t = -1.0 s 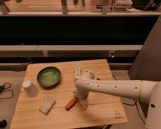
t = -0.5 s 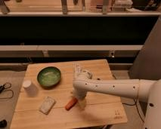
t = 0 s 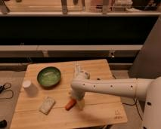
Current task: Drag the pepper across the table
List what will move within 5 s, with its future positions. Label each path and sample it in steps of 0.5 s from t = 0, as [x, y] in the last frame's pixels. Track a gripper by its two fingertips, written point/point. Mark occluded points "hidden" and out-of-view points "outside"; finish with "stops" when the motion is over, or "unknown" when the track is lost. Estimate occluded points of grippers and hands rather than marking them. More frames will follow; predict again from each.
red pepper: [72, 103] [72, 103] [72, 103] [71, 102] [73, 101] [75, 99] [78, 96] [82, 93] [82, 92] stops
robot's right gripper: [81, 107]/[70, 94] [79, 107]/[68, 95] [76, 105]/[68, 97] [73, 101]/[72, 100] [74, 101]/[73, 100] [78, 99]/[77, 98] [80, 95]/[79, 95] [84, 92]/[84, 91] stops

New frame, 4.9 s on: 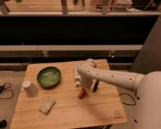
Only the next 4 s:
red pepper: [83, 91] [83, 92] [82, 92] [82, 93] [82, 93] [81, 94] [81, 94] [80, 95] [79, 95]
robot's right gripper: [86, 91]/[85, 90] [85, 91]/[84, 91] [84, 92]/[84, 91] [84, 92]/[83, 92] [83, 93]/[83, 92] [83, 93]/[82, 92] [82, 93]/[81, 92] [81, 93]/[80, 93] [80, 93]/[79, 92]

